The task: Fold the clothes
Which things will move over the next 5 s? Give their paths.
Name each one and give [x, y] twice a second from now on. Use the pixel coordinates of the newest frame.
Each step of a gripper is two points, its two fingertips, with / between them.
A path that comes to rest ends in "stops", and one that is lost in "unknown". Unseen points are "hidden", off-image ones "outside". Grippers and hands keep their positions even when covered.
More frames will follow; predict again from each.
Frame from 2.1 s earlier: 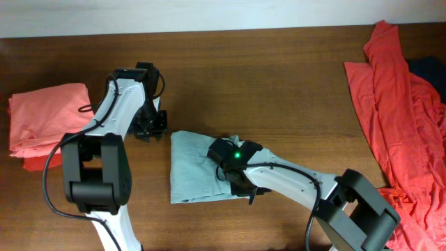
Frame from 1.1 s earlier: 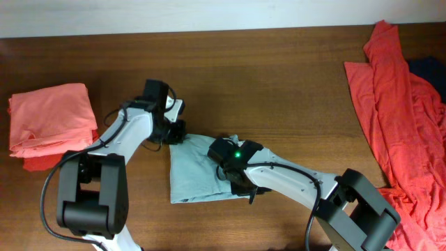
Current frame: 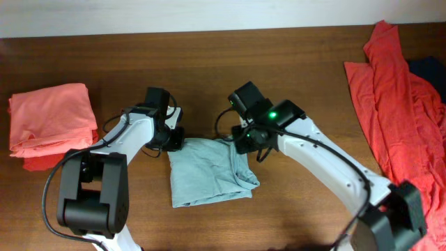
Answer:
folded gray-blue cloth: [210, 172] [210, 172] [211, 173] [211, 173] [211, 173] [207, 173] [206, 173] [205, 173] [203, 175] [208, 185] [216, 182]
robot's left gripper: [175, 145]/[176, 146] [175, 146]/[177, 146] [174, 148]/[174, 148] [183, 138]/[186, 138] [189, 168]/[192, 167] [175, 173]/[184, 167] [178, 179]/[185, 176] [168, 128]/[179, 129] [176, 152]/[186, 150] [172, 178]/[179, 176] [179, 174]/[185, 172]
robot's right gripper: [238, 144]/[250, 141] [226, 159]/[236, 154] [266, 154]/[277, 152] [272, 154]/[282, 152] [273, 155]/[283, 152] [273, 156]/[283, 153] [271, 146]/[282, 144] [249, 160]/[259, 157] [232, 195]/[241, 191] [244, 183]/[253, 180] [253, 169]/[263, 166]

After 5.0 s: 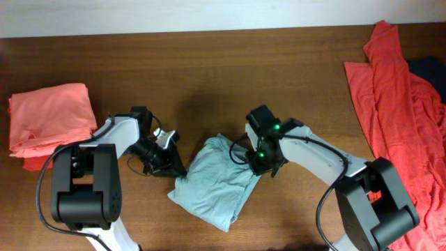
folded gray-blue cloth: [216, 182] [217, 182] [217, 182] [196, 172] [115, 118] [88, 108] [64, 105] [53, 108] [50, 113] [48, 115] [46, 115]
robot's left gripper: [179, 174]/[185, 172] [185, 131]/[202, 132] [214, 150]/[224, 150] [198, 144]/[198, 144] [104, 95]/[105, 95] [71, 84]/[72, 84] [34, 81]/[36, 80] [15, 92]/[16, 92] outside/[10, 96] [38, 100]/[66, 85] [116, 91]/[147, 86]
robot's right gripper: [253, 169]/[263, 166] [253, 146]/[265, 141] [257, 151]/[269, 146] [267, 151]/[280, 146] [317, 143]/[339, 140] [322, 142]/[344, 140] [322, 142]/[344, 140] [322, 142]/[344, 140] [322, 142]/[343, 140] [310, 136]/[347, 132] [297, 109]/[334, 104]

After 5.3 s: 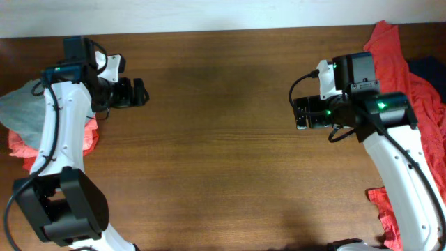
robot's left gripper: [118, 102]/[149, 97] [123, 99]/[159, 103] [118, 123]/[161, 136] [121, 145]/[162, 158] stops
robot's right gripper: [296, 112]/[332, 106] [304, 123]/[343, 119] [330, 172]/[374, 168] [334, 180]/[378, 178] [334, 180]/[379, 178] [334, 180]/[378, 178] [342, 192]/[388, 191] [337, 162]/[379, 164] [323, 147]/[362, 149] [318, 150]/[355, 151] [318, 150]/[355, 151]

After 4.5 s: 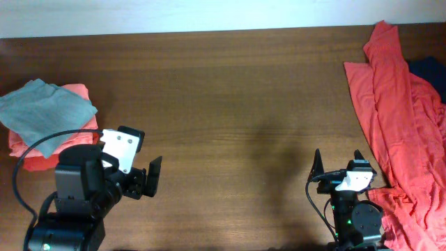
robot's left gripper: [121, 146]/[162, 159] [121, 146]/[162, 159] [119, 162]/[160, 174] [123, 153]/[163, 162] [122, 159]/[161, 164] stops

